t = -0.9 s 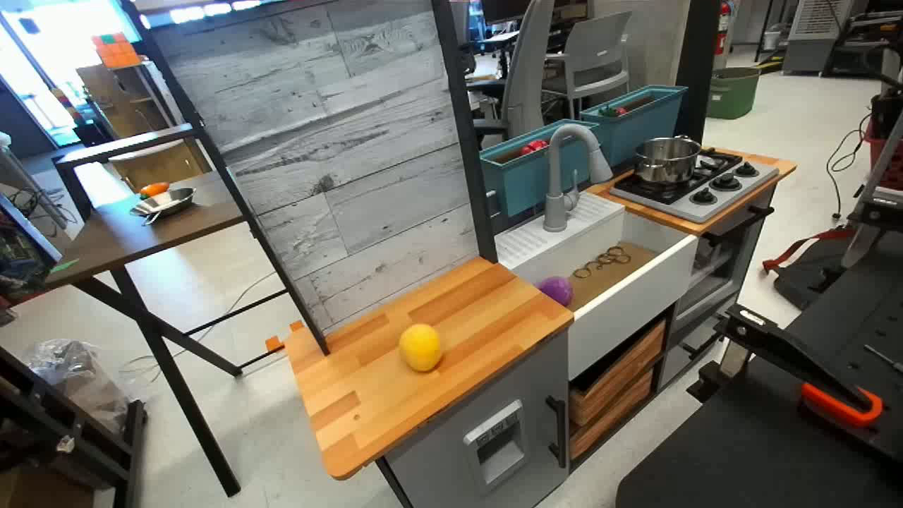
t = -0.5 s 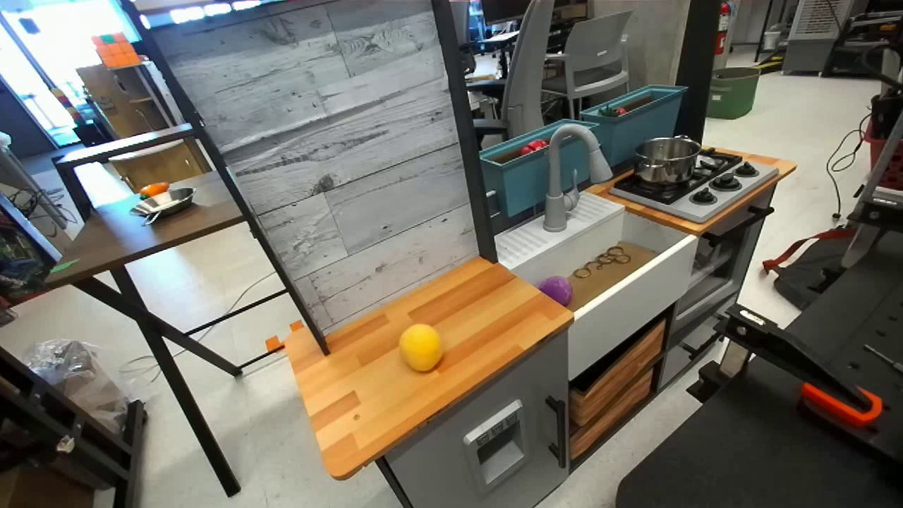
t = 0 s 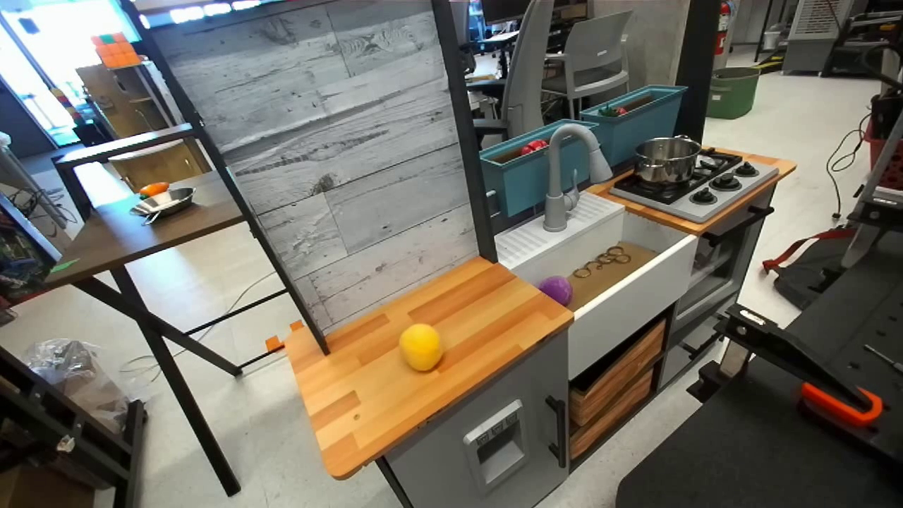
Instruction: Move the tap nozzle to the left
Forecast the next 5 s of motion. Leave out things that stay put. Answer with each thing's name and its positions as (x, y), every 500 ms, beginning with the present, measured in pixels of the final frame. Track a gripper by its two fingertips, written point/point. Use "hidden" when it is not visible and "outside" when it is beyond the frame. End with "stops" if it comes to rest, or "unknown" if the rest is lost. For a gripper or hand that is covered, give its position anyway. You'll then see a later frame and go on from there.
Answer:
gripper: outside (770, 29)/(690, 48) (703, 129)/(643, 153) (675, 155)/(619, 173) (632, 164)/(580, 176) (615, 174)/(578, 184) (609, 178)/(587, 184) (610, 182)/(588, 189) (606, 183)/(586, 191) (603, 186)/(582, 194) (594, 192)/(574, 201)

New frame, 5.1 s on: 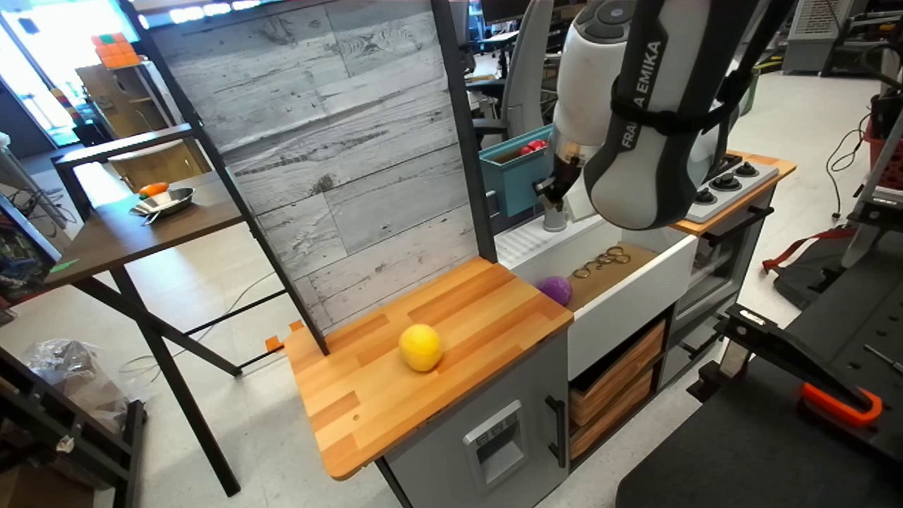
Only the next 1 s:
gripper: (578, 200)/(557, 208) (467, 280)/(446, 292) (443, 304)/(402, 325)

